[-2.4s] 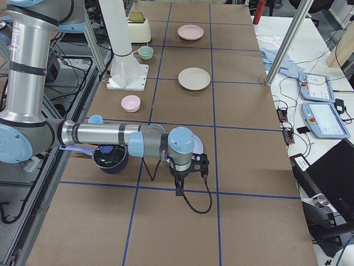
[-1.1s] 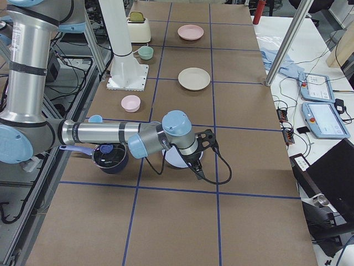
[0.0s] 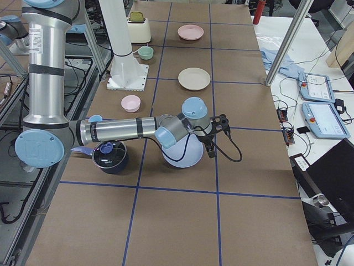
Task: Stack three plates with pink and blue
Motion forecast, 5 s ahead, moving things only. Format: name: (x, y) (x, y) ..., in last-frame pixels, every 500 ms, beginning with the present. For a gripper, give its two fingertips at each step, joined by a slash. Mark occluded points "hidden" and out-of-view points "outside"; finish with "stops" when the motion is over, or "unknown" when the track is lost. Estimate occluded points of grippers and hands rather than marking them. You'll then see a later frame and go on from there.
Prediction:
pink plate: (191, 32) (191, 32) (190, 32) (189, 33) (187, 33) (191, 37) (196, 43) (201, 49) (201, 62) (200, 72) (198, 74)
robot's left gripper: outside (203, 10)/(199, 14) (198, 21)/(195, 25) (194, 27)/(192, 30) (191, 29)/(191, 29) (194, 26)/(194, 26) (202, 25)/(202, 25) (202, 47)/(202, 47) (202, 63)/(202, 63) (200, 66)/(200, 66) (199, 67)/(199, 67)

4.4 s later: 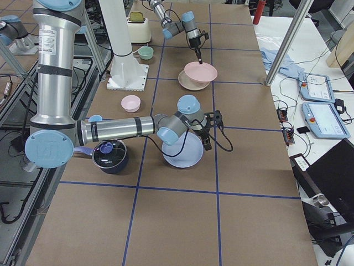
pink plate: (201, 72) (198, 74) (196, 75) (194, 76) stops
blue plate: (183, 150) (183, 150) (183, 150) (183, 150) (183, 150) (183, 150) (182, 150) (181, 148) (180, 147) (179, 146) (189, 116)
robot's left gripper: (200, 65)/(200, 66) (199, 67)/(199, 67) (197, 67)/(197, 68) (196, 68)/(196, 68) (197, 64)/(196, 66) (201, 40)/(197, 44) (216, 10)/(209, 15) outside/(213, 4) stops
robot's right gripper: (207, 133)/(210, 148) (207, 133)/(210, 148) (207, 133)/(210, 148) (207, 133)/(210, 148) (207, 133)/(210, 148) (201, 136)/(203, 152) (185, 146)/(186, 161) (179, 153)/(180, 167) (179, 163)/(179, 170) (182, 160)/(183, 161) (194, 128)/(194, 129)

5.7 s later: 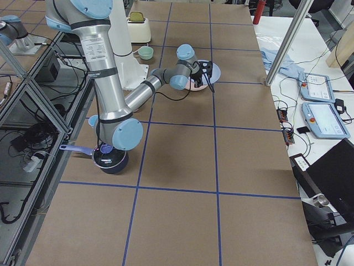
blue plate: (204, 73) (200, 75) (195, 77) stops
robot's left gripper: outside/(212, 4) outside/(212, 4) outside/(212, 4) outside/(211, 4) outside/(208, 4) outside outside/(197, 1) outside/(196, 1) outside stops
robot's right gripper: (201, 85)/(201, 85) (194, 80)/(194, 81) (193, 83)/(193, 85) (195, 78)/(193, 88) (205, 80)/(206, 91) (219, 96)/(223, 108) (212, 140)/(220, 156) (188, 174)/(192, 194) (184, 178)/(187, 198) stops

